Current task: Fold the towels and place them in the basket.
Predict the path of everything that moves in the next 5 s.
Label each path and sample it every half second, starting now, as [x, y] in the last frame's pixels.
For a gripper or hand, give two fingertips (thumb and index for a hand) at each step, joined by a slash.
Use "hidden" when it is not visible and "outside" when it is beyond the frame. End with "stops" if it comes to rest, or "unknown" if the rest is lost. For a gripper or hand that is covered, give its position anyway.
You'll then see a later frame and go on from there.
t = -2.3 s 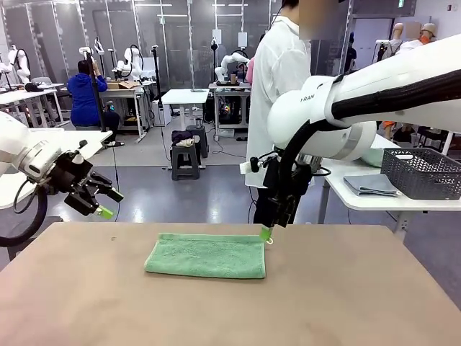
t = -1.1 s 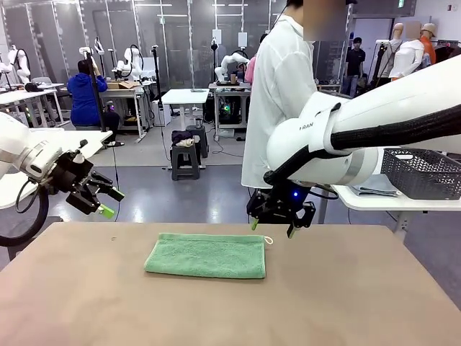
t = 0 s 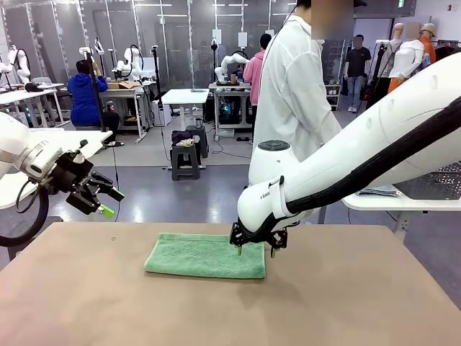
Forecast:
green towel with loop: [207, 256] [207, 256] [207, 256] [207, 256] [208, 256] [209, 256] [222, 255] [240, 253] [234, 252] [220, 252] [214, 252]
green-topped towel stack: hidden hidden hidden [332, 140] [331, 145] hidden hidden [331, 157] hidden hidden hidden
robot's right gripper: [271, 257]/[240, 253] [272, 258]/[246, 255] [266, 259]/[247, 257] [267, 260]/[247, 258] [261, 261]/[251, 260] [256, 260]/[255, 260] [265, 258]/[263, 258] [289, 249]/[287, 249] [265, 224]/[263, 224] [225, 230]/[223, 231] [206, 234]/[204, 234]

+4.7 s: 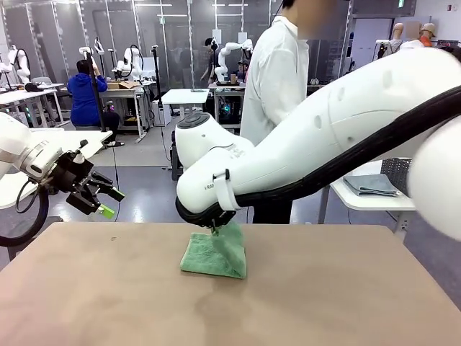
robot's right gripper: [215, 233]/[213, 233] [201, 237]/[199, 237] [202, 241]/[188, 240] [206, 232]/[179, 227] [250, 235]/[219, 229] [265, 237]/[235, 227] [265, 237]/[235, 227] [265, 237]/[235, 227] [261, 240]/[230, 231] [247, 253]/[218, 243] [246, 255]/[218, 245]

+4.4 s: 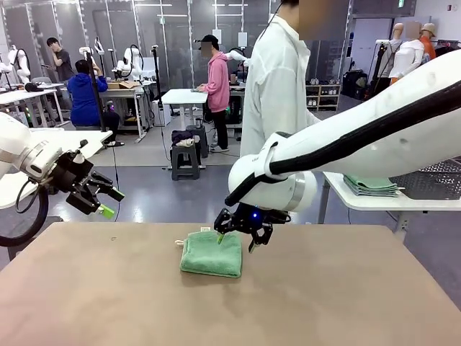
green towel with loop: [212, 254] [212, 254] [212, 254] [212, 254] [212, 254] [212, 254] [212, 254] [236, 250] [288, 245] [333, 244] [358, 244]
light blue towel: hidden hidden hidden hidden hidden hidden [234, 169] [244, 177] [249, 182] [252, 191] [248, 202]
hand on the left: outside outside outside outside [229, 179]/[224, 183] [217, 181]/[214, 185] [213, 174]/[209, 177] [233, 157]/[230, 164] [245, 159]/[241, 165] [239, 165]/[235, 170] [224, 172]/[221, 176]
hand on the right: outside outside outside outside outside outside [249, 147]/[252, 152] [238, 149]/[241, 155] [249, 155]/[252, 161] [262, 166]/[266, 172] [267, 177]/[270, 182]
robot's right gripper: [249, 251]/[220, 241] [245, 255]/[217, 245] [243, 257]/[221, 249] [242, 256]/[222, 249] [235, 255]/[228, 252] [233, 253]/[231, 253] [233, 253]/[231, 253] [247, 250]/[245, 250] [305, 245]/[303, 245] [365, 246]/[364, 245] [380, 246]/[367, 244]

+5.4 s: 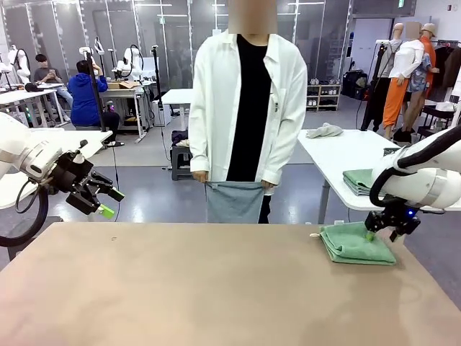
light blue towel: [234, 210] [218, 218] [210, 221] [212, 221] [212, 221] [213, 207] [214, 173] [214, 249] [209, 293] [206, 285] [204, 283]
hand on the left: [207, 179]/[204, 182] [184, 190]/[181, 194] [179, 193]/[176, 197] [180, 195]/[177, 198] [181, 193]/[178, 197] [178, 174]/[175, 182] [170, 131]/[165, 146] [160, 186]/[155, 202] [160, 242]/[162, 253] [163, 228]/[165, 236] [170, 211]/[166, 219]
hand on the right: [261, 184]/[265, 187] [242, 192]/[245, 196] [236, 193]/[239, 198] [238, 194]/[241, 198] [239, 194]/[241, 199] [245, 176]/[245, 184] [259, 130]/[254, 145] [274, 189]/[270, 205] [266, 244]/[262, 258] [268, 222]/[267, 232] [274, 196]/[281, 203]
robot's right gripper: [392, 241]/[369, 238] [429, 204]/[398, 196] outside/[433, 167] [458, 188]/[424, 175] stops

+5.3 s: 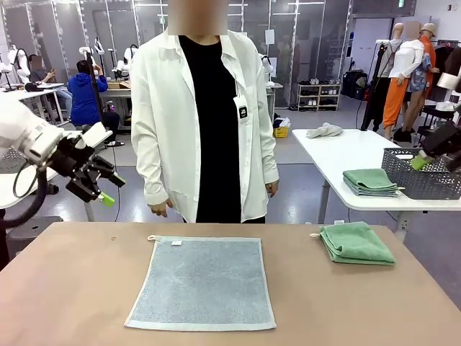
pale gray towel: [325, 130] [325, 130] hidden hidden hidden hidden hidden [336, 141] [330, 146] [335, 146] [368, 130]
hand on the left: [172, 207]/[166, 217] [208, 216]/[204, 223] [245, 207]/[240, 213] outside outside outside outside [358, 112]/[354, 125] [347, 131]/[344, 140] [352, 136]/[349, 144] [377, 107]/[375, 116]
hand on the right: [268, 191]/[272, 197] outside outside outside outside outside outside [331, 112]/[335, 115] [329, 113]/[333, 117] outside outside
robot's left gripper: [113, 204]/[124, 185] [118, 194]/[133, 171] [115, 210]/[132, 186] [107, 242]/[123, 213] [103, 255]/[118, 226] [105, 256]/[119, 227] [119, 292]/[132, 260] [123, 323]/[136, 290] [128, 334]/[140, 301] [128, 339]/[140, 306] [128, 341]/[139, 309]
robot's right gripper: [442, 170]/[411, 166] [341, 158]/[328, 181] [285, 234]/[297, 271] [288, 243]/[299, 277] [285, 238]/[288, 271] [285, 239]/[289, 272] [276, 262]/[281, 299] [271, 295]/[275, 333] [260, 305]/[262, 343] [265, 309]/[267, 345] [268, 313]/outside

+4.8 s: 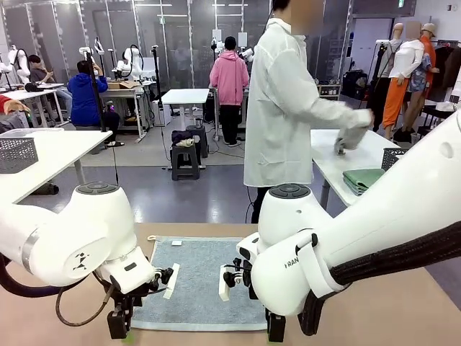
light blue towel: [204, 283] [204, 283] [204, 283] [204, 283] [204, 283] [205, 281] [205, 276] [205, 271] [204, 267] stops
pale gray towel: [351, 135] [393, 123] [367, 143] [348, 156] [344, 156] [344, 156] hidden hidden [333, 146] [330, 143] [338, 138]
hand on the left: [372, 115]/[369, 123] [385, 96]/[385, 106] [356, 136]/[353, 145] [332, 160]/[327, 167] [340, 151]/[335, 159] [354, 142]/[349, 152] outside outside outside outside outside
hand on the right: outside [358, 87]/[364, 93] outside outside outside outside outside outside [329, 135]/[333, 139] [328, 126]/[333, 130] [339, 119]/[344, 123]
robot's left gripper: [128, 341]/[139, 308] [129, 339]/[139, 310] [130, 337]/[138, 313] [133, 332]/[138, 317] [137, 322]/[137, 322] [137, 322]/[137, 321] [138, 321]/[138, 320] [139, 288]/[139, 287] [144, 264]/[144, 263] [145, 265]/[145, 264] [146, 258]/[146, 257]
robot's right gripper: [268, 311]/outside [268, 317]/outside [268, 316]/[270, 344] [268, 319]/[270, 340] [269, 327]/[269, 330] [269, 327]/[269, 328] [269, 326]/[269, 328] [265, 300]/[266, 301] [258, 272]/[258, 273] [255, 269]/[255, 270] [255, 263]/[255, 264]

